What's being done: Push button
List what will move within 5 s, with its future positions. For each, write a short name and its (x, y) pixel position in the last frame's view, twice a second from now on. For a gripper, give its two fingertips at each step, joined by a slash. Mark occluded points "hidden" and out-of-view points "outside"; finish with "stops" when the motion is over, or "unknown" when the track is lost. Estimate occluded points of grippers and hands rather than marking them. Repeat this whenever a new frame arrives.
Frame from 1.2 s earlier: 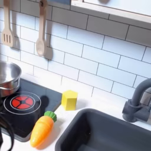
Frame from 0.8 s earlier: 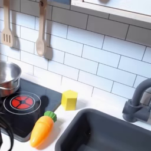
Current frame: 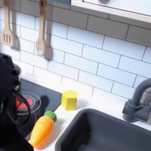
black robot gripper: outside (4, 143)/(10, 144) (7, 113)/(13, 114) (12, 84)/(18, 85) (15, 61)/(20, 62) (19, 46)/(23, 46) (22, 32)/(26, 32) (24, 18)/(28, 18) (19, 5)/(23, 5) outside outside

